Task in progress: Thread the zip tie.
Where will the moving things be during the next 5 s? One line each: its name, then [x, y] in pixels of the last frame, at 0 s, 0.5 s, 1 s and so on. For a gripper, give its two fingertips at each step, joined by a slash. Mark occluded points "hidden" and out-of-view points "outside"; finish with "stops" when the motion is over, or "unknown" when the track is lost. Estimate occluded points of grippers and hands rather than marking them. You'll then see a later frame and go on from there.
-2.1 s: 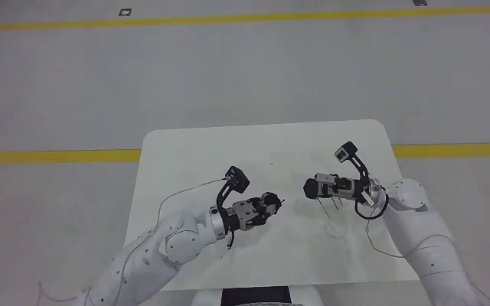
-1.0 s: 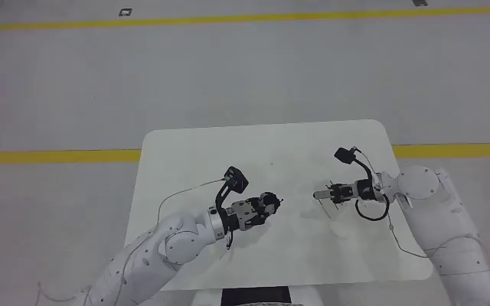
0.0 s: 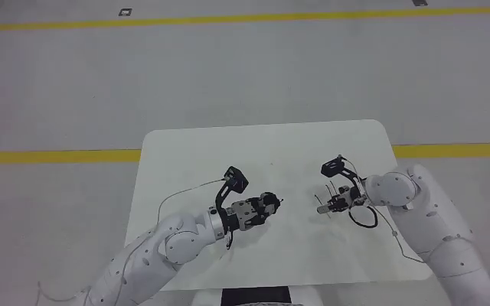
robot's right gripper: [317, 212]/[344, 196] [318, 213]/[343, 194] [318, 213]/[343, 194] [314, 214]/[338, 194] [314, 209]/[339, 190] [316, 209]/[336, 193] [323, 205]/[335, 195] [324, 204]/[334, 197] [327, 202]/[332, 199] stops

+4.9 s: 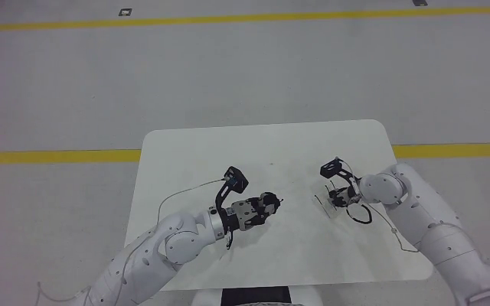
black zip tie: [271, 207] [271, 207] [271, 207] [271, 207] [272, 206] [271, 203] [264, 196] [260, 192] [264, 191] stops
black zip tie: [332, 197] [331, 191] [330, 186] [328, 185] [318, 175] [312, 172] [308, 167] [301, 166] [293, 170] [290, 171] [286, 172]
robot's left gripper: [280, 200]/[280, 201] [280, 200]/[280, 201] [280, 200]/[280, 201] [280, 200]/[280, 201] [280, 201]/[280, 201] [281, 197]/[281, 198] [269, 186]/[269, 186] [267, 183]/[267, 183] [274, 183]/[274, 183] stops
robot's right gripper: [328, 203]/[331, 201] [330, 198]/[330, 197] [329, 189]/[329, 189] [326, 187]/[326, 187] [315, 176]/[315, 176] [308, 175]/[308, 174] [304, 164]/[304, 163] [300, 165]/[300, 165] [286, 172]/[286, 171] [284, 173]/[284, 172] [281, 173]/[282, 172]

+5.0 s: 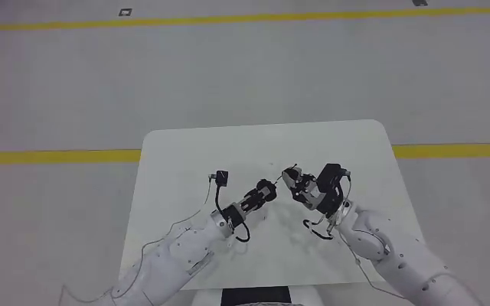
black zip tie: [286, 172] [285, 172] [286, 174] [286, 174] [285, 175] [285, 174] [283, 176] [282, 177] stops
robot's right gripper: [281, 173]/[282, 172] [280, 173]/[280, 173] [281, 175]/[282, 174] [280, 175]/[281, 175] [280, 176]/[281, 176] [281, 175]/[281, 174] [280, 176]/[280, 175] [278, 176]/[279, 176] [277, 178]/[277, 178] stops

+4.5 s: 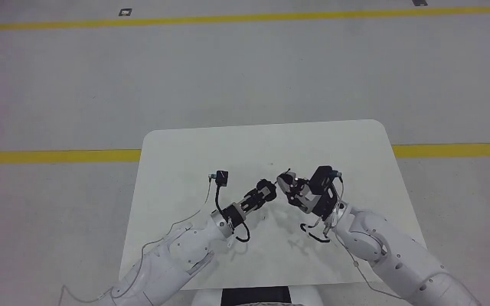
black zip tie: [266, 190] [266, 190] [266, 190] [266, 190] [266, 190] [265, 190] [262, 186] [260, 181] [260, 174] [263, 173] [266, 171]
black zip tie: [279, 178] [279, 179] [278, 180] [278, 181] [281, 179] [284, 177] [277, 169] [272, 160] [270, 152] [273, 149] [276, 148]
robot's left gripper: [274, 183]/[274, 183] [274, 183]/[274, 183] [274, 183]/[274, 183] [274, 183]/[274, 183] [274, 183]/[274, 183] [274, 183]/[274, 183] [269, 177]/[269, 177] [266, 174]/[266, 174] [265, 163]/[265, 163] [271, 162]/[271, 162] [271, 162]/[271, 162]
robot's right gripper: [276, 178]/[277, 178] [275, 181]/[276, 180] [275, 180]/[275, 179] [275, 181]/[275, 181] [276, 181]/[279, 177] [280, 193]/[305, 162] [296, 190]/[326, 156] [297, 189]/[326, 156] [287, 196]/[316, 154] [277, 193]/[311, 150] [276, 193]/[313, 150]

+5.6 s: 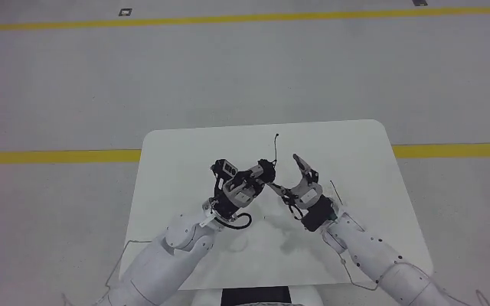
robot's right gripper: [265, 187]/[300, 153] [267, 176]/[285, 159] [268, 175]/[283, 160] [272, 169]/[282, 159] [271, 168]/[282, 158] [268, 169]/[281, 158] [272, 168]/[280, 161] [274, 165]/[278, 162] [271, 165]/[277, 160] [271, 164]/[277, 158] [271, 162]/[278, 156]

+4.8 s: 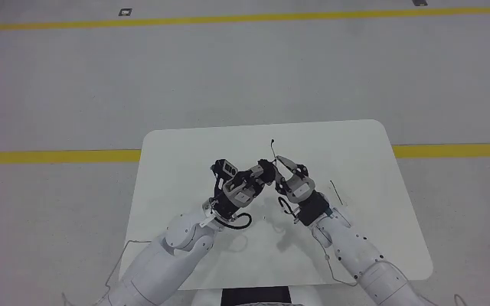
black zip tie: [274, 155] [275, 154] [275, 155] [276, 160] [272, 166] [273, 170] [276, 168] [279, 164] [279, 164] [279, 165] [279, 170]
robot's left gripper: [271, 162]/[271, 162] [271, 162]/[271, 162] [271, 162]/[271, 162] [271, 162]/[271, 162] [271, 162]/[271, 162] [271, 162]/[271, 162] [271, 162]/[271, 162] [271, 162]/[271, 162] [271, 162]/[271, 162] [270, 161]/[269, 161] [261, 166]/[261, 166]
robot's right gripper: [270, 163]/[278, 156] [271, 161]/[276, 156] [272, 160]/[272, 160] [268, 164]/[268, 163] [265, 167]/[266, 166] [265, 167]/[265, 167] [272, 162]/[273, 162] [296, 167]/[336, 141] [329, 162]/[365, 141] stops

